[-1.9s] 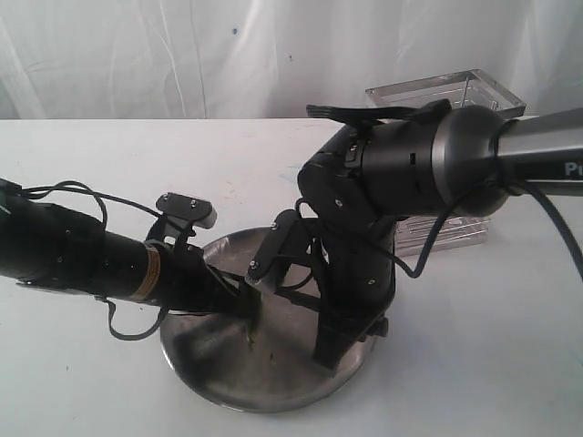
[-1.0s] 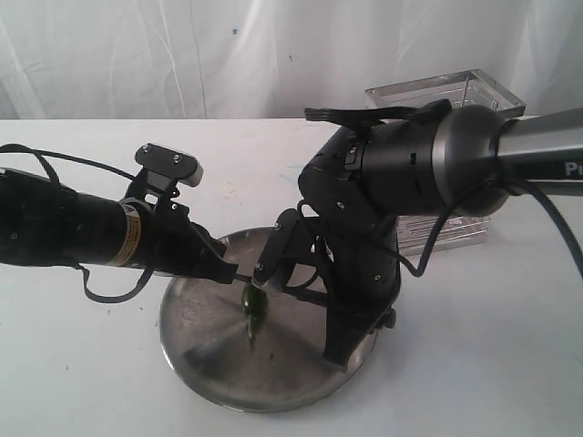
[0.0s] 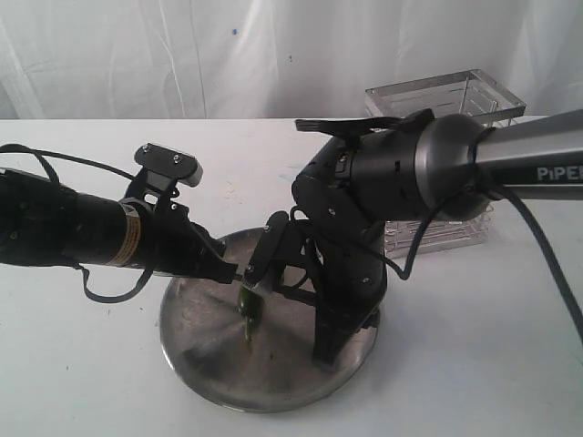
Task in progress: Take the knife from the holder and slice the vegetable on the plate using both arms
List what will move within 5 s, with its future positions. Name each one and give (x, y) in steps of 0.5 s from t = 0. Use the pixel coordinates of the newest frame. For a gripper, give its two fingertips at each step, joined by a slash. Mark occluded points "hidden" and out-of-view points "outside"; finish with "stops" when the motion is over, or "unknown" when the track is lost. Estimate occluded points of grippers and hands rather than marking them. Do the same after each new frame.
black knife: (290, 293) (290, 293) (292, 294) (291, 298) (290, 302) (290, 304) (286, 314) (281, 316) (277, 318) stops
green chili pepper: (251, 308) (251, 308) (253, 309) (252, 311) (250, 313) (249, 315) (251, 328) (245, 323) (244, 326) stops
round steel plate: (270, 320) (270, 320) (270, 320) (269, 321) (267, 322) (266, 322) (262, 330) (261, 332) (259, 334) stops
robot's left gripper: (221, 251)/(225, 253) (221, 253)/(226, 254) (228, 263)/(233, 264) (232, 291)/(237, 293) (213, 233)/(218, 235) (225, 264)/(230, 265) (231, 285)/(235, 286) (226, 264)/(231, 265) (228, 275)/(233, 276) (223, 280)/(228, 281) (228, 292)/(232, 293)
robot's right gripper: (350, 329)/(355, 313) (350, 330)/(355, 314) (350, 331)/(355, 315) (355, 339)/(360, 323) (356, 344)/(360, 327) (356, 344)/(360, 327) (354, 351)/(358, 335) (350, 356)/(355, 340) (351, 363)/(355, 347) stops

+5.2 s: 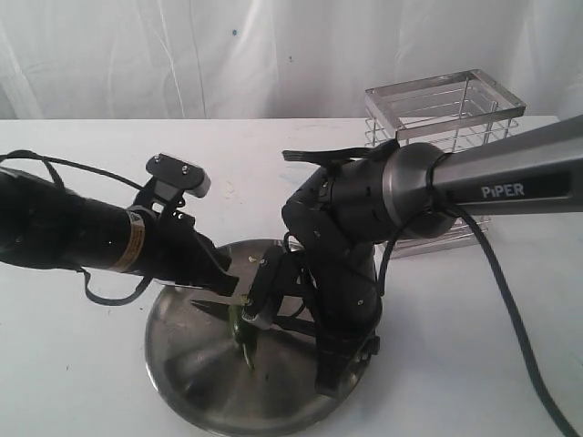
black knife: (275, 321) (286, 316) (299, 305) (300, 299) (296, 297) (294, 299) (296, 307) stops
round steel plate: (257, 337) (267, 335) (277, 333) stops
green pepper slice: (246, 300) (255, 296) (265, 290) (264, 285) (258, 280) stops
robot's left gripper: (227, 266)/(232, 268) (227, 302)/(231, 303) (237, 251)/(241, 252) (226, 268)/(250, 276) (231, 272)/(255, 280) (229, 238)/(253, 244) (170, 192)/(174, 192) (56, 212)/(60, 212) (71, 220)/(74, 220) stops
robot's right gripper: (352, 363)/(356, 346) (356, 364)/(361, 347) (382, 341)/(386, 325) (357, 323)/(364, 308) (328, 331)/(340, 321) (301, 350)/(331, 333) (309, 247)/(318, 244) (352, 276)/(353, 276) (374, 288)/(374, 288) (456, 315)/(456, 314) (580, 349)/(580, 349)

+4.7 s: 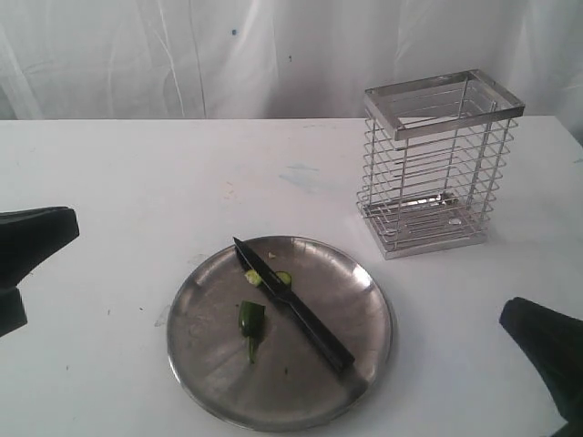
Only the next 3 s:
robot's left gripper: (73, 221)/(76, 221) (73, 221)/(77, 221) (73, 220)/(76, 221) (33, 252)/(36, 253) (10, 349)/(13, 352) (8, 368)/(11, 370) (9, 369)/(12, 372)
robot's right gripper: (503, 312)/(503, 312) outside outside stops

